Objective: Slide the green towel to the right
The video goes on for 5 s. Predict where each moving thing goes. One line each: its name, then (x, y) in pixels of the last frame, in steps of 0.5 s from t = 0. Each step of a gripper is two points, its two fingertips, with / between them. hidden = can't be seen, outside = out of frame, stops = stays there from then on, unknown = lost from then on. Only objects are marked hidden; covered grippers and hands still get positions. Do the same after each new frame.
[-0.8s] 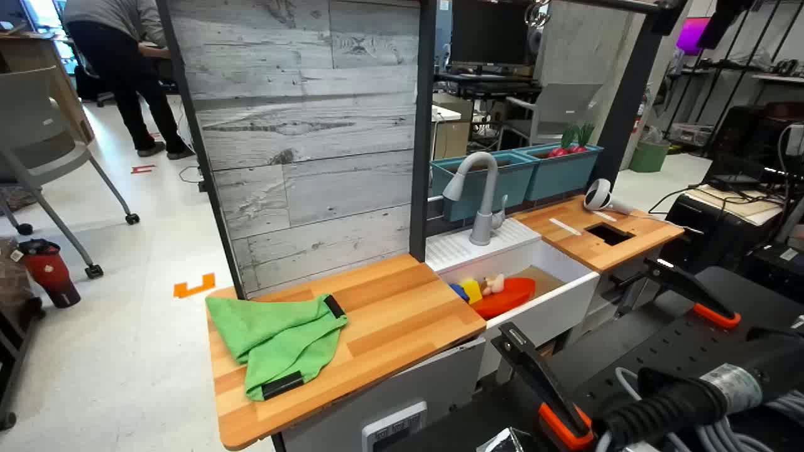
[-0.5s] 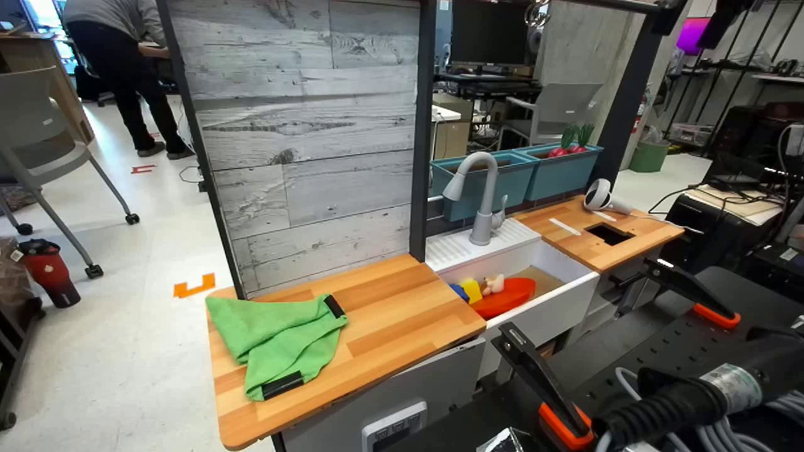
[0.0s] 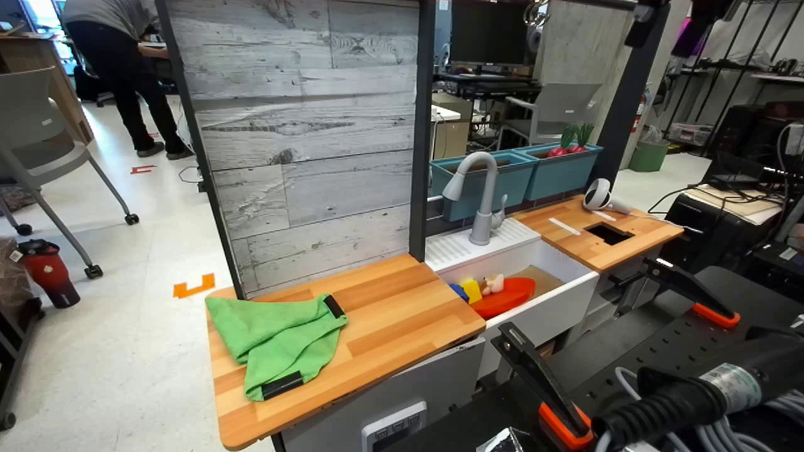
green towel: (279, 342) (279, 342) (279, 342) (279, 342) (279, 342) (279, 342) (279, 342) (280, 342) (295, 337) (328, 327) (361, 316)
black robot gripper: (632, 46)/(680, 56) (529, 164)/(575, 152) (438, 260)/(486, 231) (427, 264)/(476, 236) (336, 313)/(393, 274) (259, 330)/(323, 290) (236, 330)/(300, 296) (247, 346)/(305, 313) (272, 357)/(323, 324) (310, 346)/(353, 318) (347, 335)/(383, 311)

